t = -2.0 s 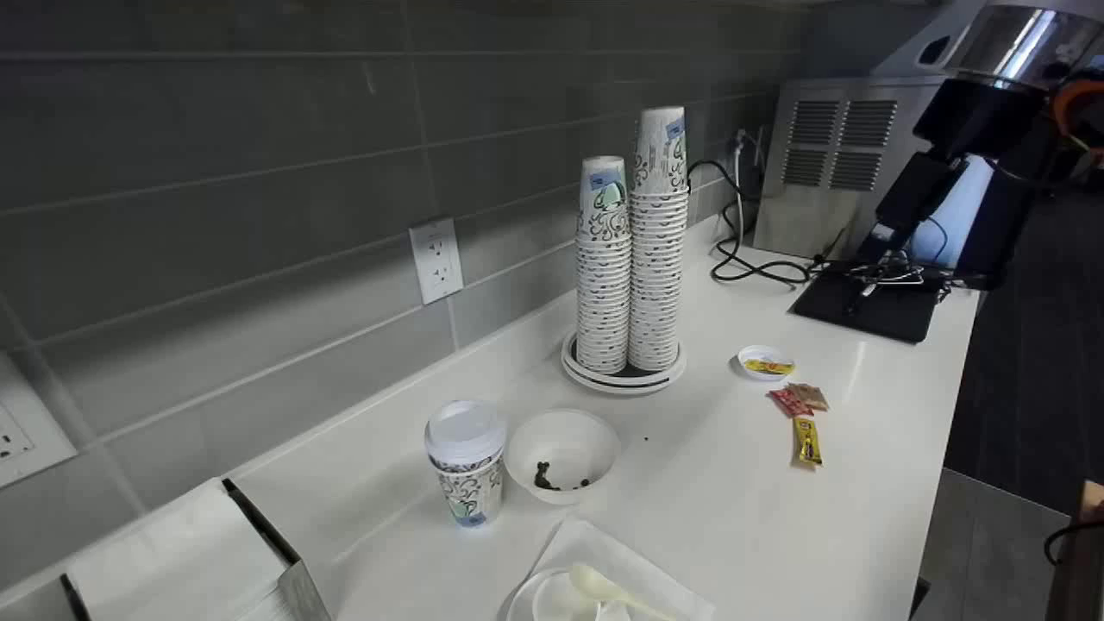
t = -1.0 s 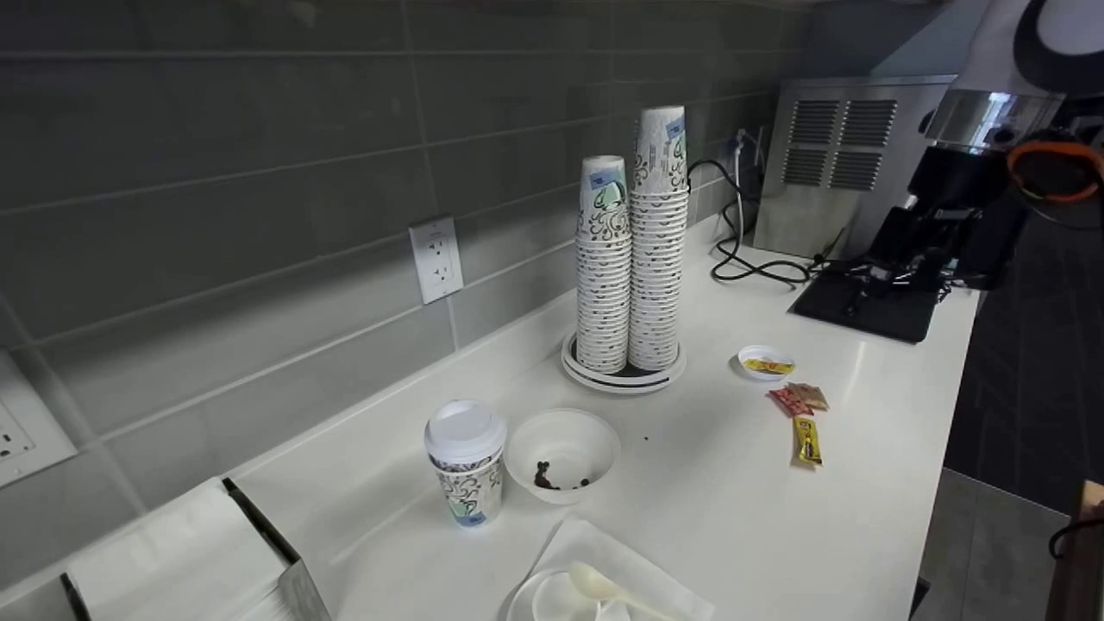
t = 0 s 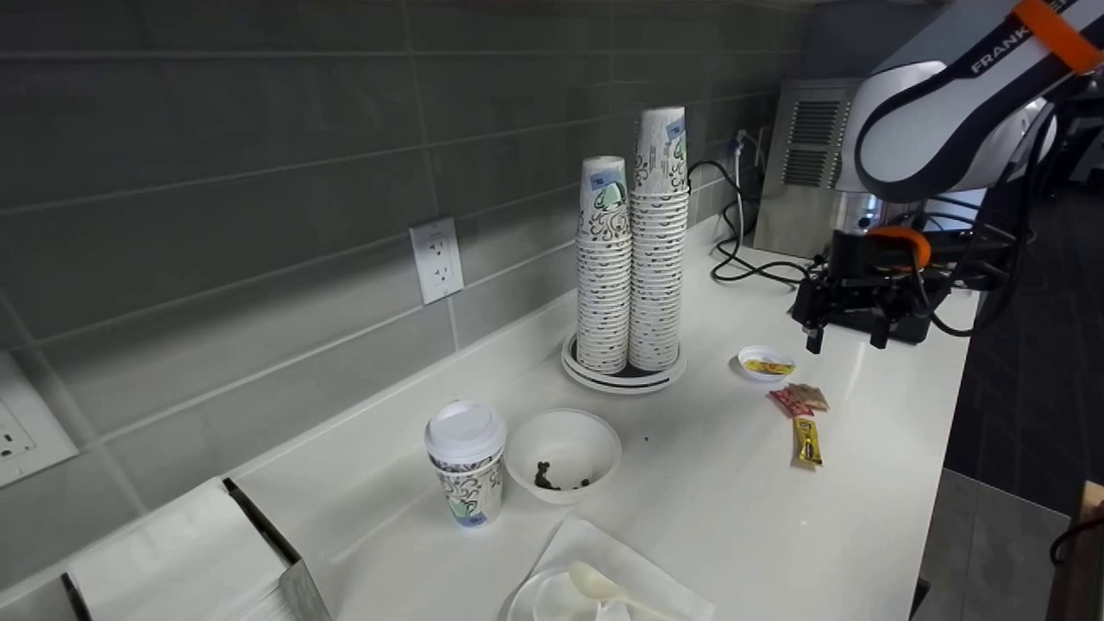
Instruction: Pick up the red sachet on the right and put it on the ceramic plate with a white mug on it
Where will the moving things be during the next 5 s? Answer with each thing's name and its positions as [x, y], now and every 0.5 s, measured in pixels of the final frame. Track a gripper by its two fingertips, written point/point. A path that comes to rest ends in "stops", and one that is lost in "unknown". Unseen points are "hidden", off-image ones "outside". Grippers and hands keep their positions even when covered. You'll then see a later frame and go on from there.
red sachet: [790, 402] [790, 402] [790, 402] [790, 402] [790, 402] [790, 402] [792, 403] [793, 403] [791, 395] [786, 371] [790, 341]
gripper: [876, 346]/[816, 352] [843, 356]/[783, 360] [825, 372]/[767, 377] [828, 380]/[771, 386] [806, 383]/[770, 386] [796, 386]/[766, 389] [788, 395]/[771, 397] [790, 396]/[769, 399] [780, 394]/[779, 395] [778, 371]/[777, 371] [782, 332]/[781, 332]

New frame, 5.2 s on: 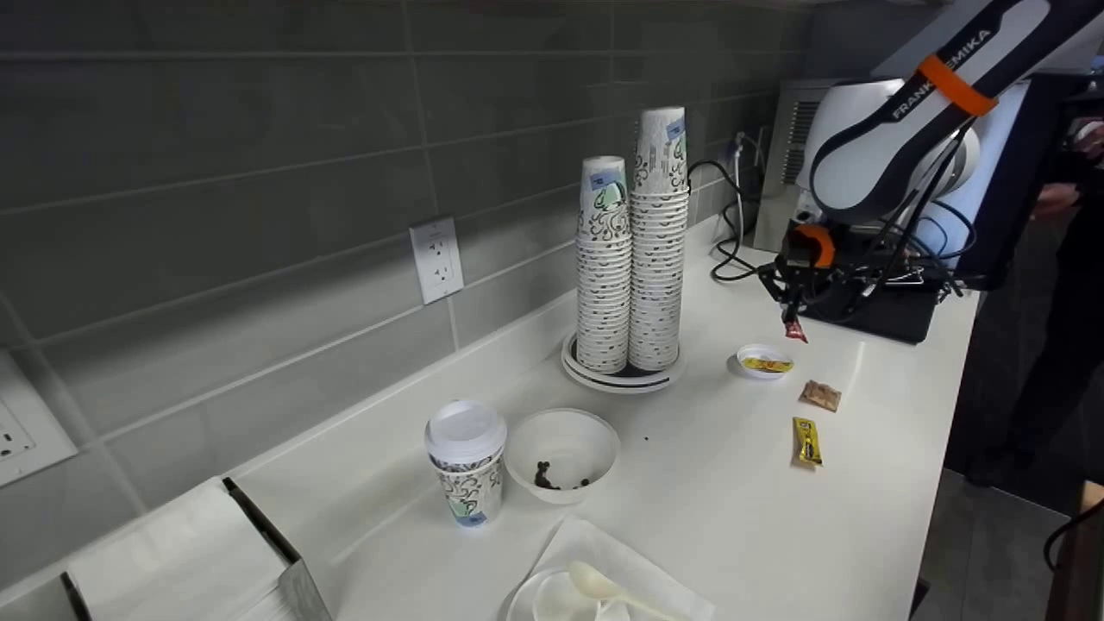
red sachet: [794, 328] [813, 310] [810, 302] [782, 297] [730, 301] [679, 310] [651, 315] [642, 333] [626, 413] [611, 468] [583, 522]
gripper: [788, 321]/[787, 321] [810, 303]/[809, 303] [805, 292]/[804, 291] [794, 291]/[793, 290] [715, 283]/[714, 283] [661, 301]/[661, 301] [639, 300]/[638, 300] [629, 316]/[629, 316] [603, 398]/[603, 399] [598, 450]/[597, 450] [550, 510]/[549, 511]

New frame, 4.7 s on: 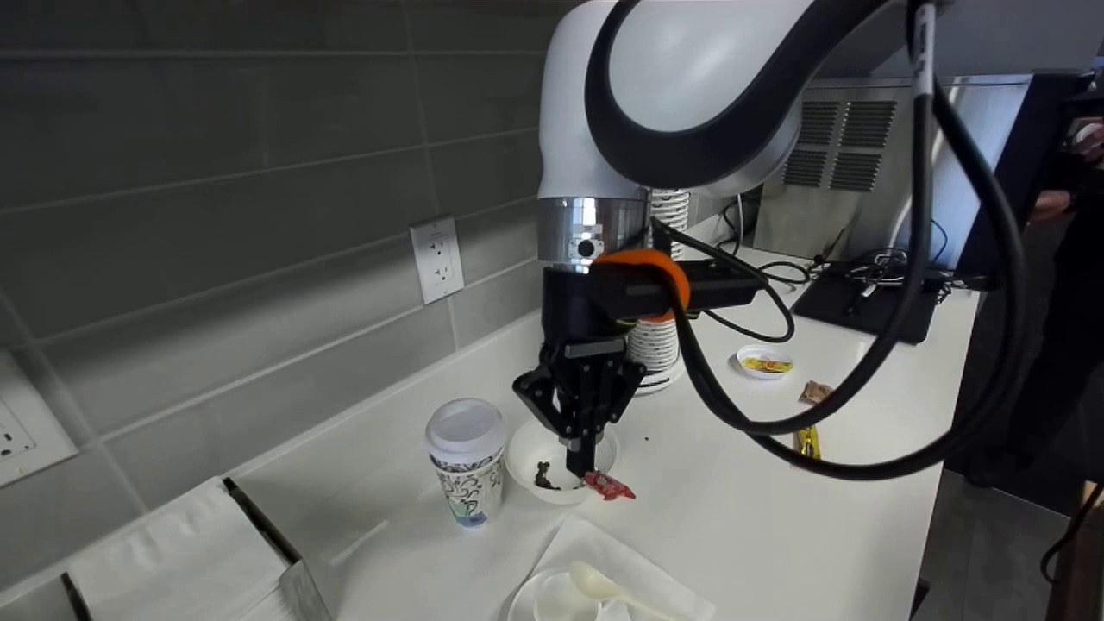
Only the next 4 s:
red sachet: [605, 485] [574, 537] [571, 547] hidden hidden hidden hidden hidden hidden
gripper: [582, 467]/[581, 468] [544, 519]/[543, 519] [542, 529]/[541, 530] [521, 600]/[520, 601] outside outside outside [536, 605]/outside [544, 480]/[471, 540]

